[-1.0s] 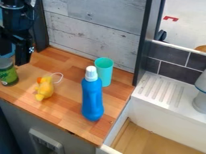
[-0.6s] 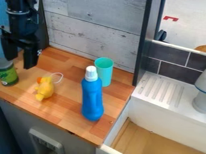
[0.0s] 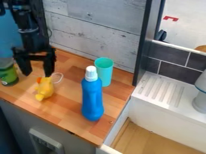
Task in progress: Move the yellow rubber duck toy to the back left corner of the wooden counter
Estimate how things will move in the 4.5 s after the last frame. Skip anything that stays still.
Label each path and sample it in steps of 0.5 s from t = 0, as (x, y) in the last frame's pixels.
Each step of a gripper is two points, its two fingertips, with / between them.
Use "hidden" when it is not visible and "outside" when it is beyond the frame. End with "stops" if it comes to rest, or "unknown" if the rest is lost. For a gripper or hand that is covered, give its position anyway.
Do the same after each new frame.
yellow duck toy: (45, 88) (42, 89) (38, 90) (38, 60) (41, 43) (43, 48) (44, 53) (43, 55) stops
black robot gripper: (27, 75)/(48, 77) (29, 92)/(50, 94) (28, 100)/(45, 102) (27, 66)/(41, 70) (31, 49)/(44, 53) (34, 54)/(47, 57) (35, 58)/(49, 61) (32, 58)/(50, 62) (24, 48)/(44, 54) (0, 33)/(14, 43)

